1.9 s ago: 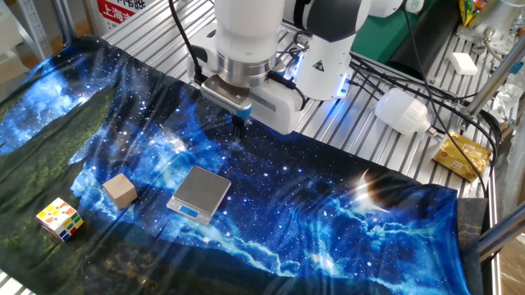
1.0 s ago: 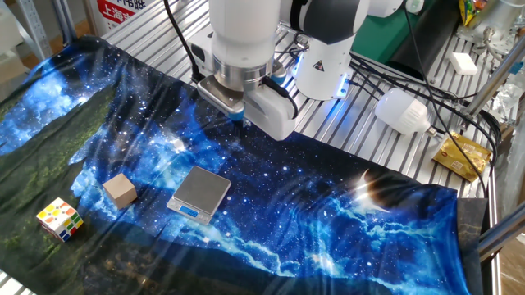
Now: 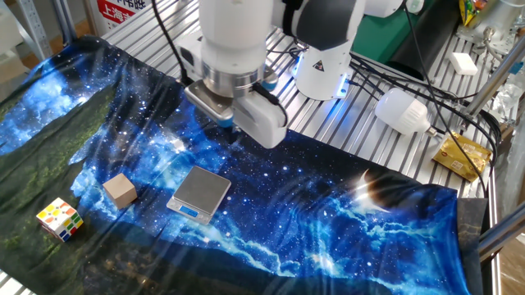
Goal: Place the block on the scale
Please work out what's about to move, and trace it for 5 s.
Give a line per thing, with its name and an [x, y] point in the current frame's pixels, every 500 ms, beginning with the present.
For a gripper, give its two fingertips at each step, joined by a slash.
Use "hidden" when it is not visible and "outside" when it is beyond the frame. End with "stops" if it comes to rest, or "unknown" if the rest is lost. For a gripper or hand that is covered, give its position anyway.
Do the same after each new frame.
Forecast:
gripper: [228, 141]/[228, 141] [220, 142]/[220, 142] [214, 142]/[214, 142] [214, 143]/[214, 143] [213, 143]/[213, 143] [213, 143]/[213, 143] [214, 144]/[214, 144] [207, 147]/[207, 147] [195, 151]/[195, 151] [183, 154]/[183, 154] [171, 155]/[171, 155]

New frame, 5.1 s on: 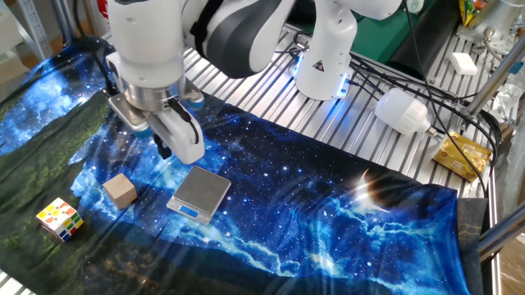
gripper: [165, 156]/[165, 156] [156, 155]/[156, 155] [149, 157]/[149, 157] [147, 157]/[147, 157] [147, 157]/[147, 157] [147, 157]/[147, 157] [147, 157]/[147, 157] [147, 157]/[147, 157] [145, 160]/[145, 160] [133, 167]/[133, 167] [130, 169]/[130, 169]

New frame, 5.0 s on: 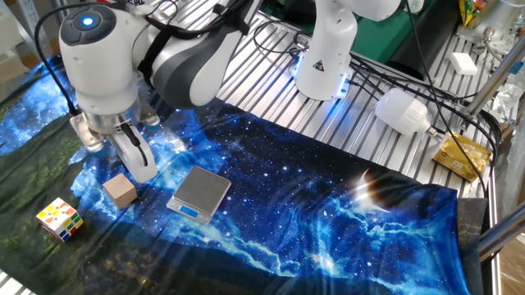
gripper: [130, 169]/[130, 169] [128, 172]/[128, 172] [124, 180]/[124, 180] [121, 183]/[121, 183] [119, 184]/[119, 184] [116, 185]/[116, 185] [117, 185]/[117, 185] [117, 185]/[117, 185] [117, 185]/[117, 185] [107, 174]/[127, 197] [107, 173]/[129, 198]

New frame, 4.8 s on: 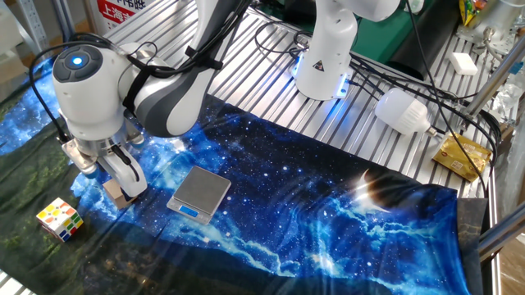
wooden block: [120, 191] [120, 191] [120, 191] [120, 191] [120, 191] [120, 191] [120, 192] [120, 189] [118, 182] [130, 179] [142, 175]
gripper: [107, 173]/[129, 197] [108, 175]/[130, 199] [109, 178]/[132, 202] [110, 180]/[133, 204] [110, 181]/[133, 204] [110, 181]/[133, 204] [110, 181]/[133, 204] [115, 183]/[127, 195] [113, 176]/[126, 188] [125, 172]/[138, 185] [138, 167]/[150, 180]

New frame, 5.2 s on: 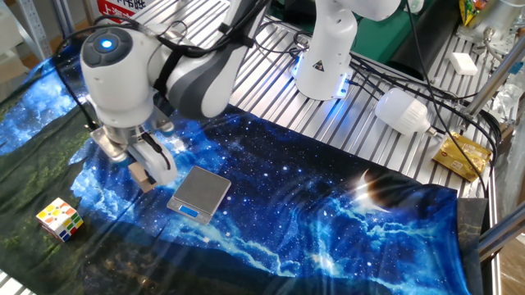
wooden block: [144, 175] [147, 177] [148, 178] [148, 179] [157, 178] [167, 177] [178, 177] [190, 180] [196, 183] stops
gripper: [141, 167]/[153, 180] [144, 169]/[156, 182] [143, 170]/[155, 184] [141, 172]/[156, 184] [145, 172]/[160, 183] [159, 171]/[174, 182] [171, 171]/[186, 182] [182, 173]/[197, 185] [188, 176]/[202, 187] [191, 177]/[206, 188] [192, 178]/[206, 189]

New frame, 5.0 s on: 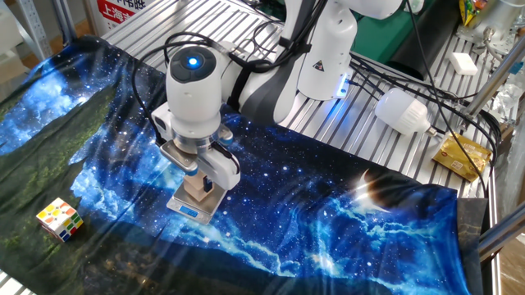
gripper: [192, 177]/[206, 189] [192, 178]/[206, 189] [193, 178]/[206, 189] [193, 178]/[206, 190] [193, 178]/[206, 190] [193, 178]/[206, 190] [193, 178]/[206, 190] [193, 178]/[206, 190] [193, 178]/[206, 190] [187, 169]/[212, 192] [186, 162]/[212, 185]

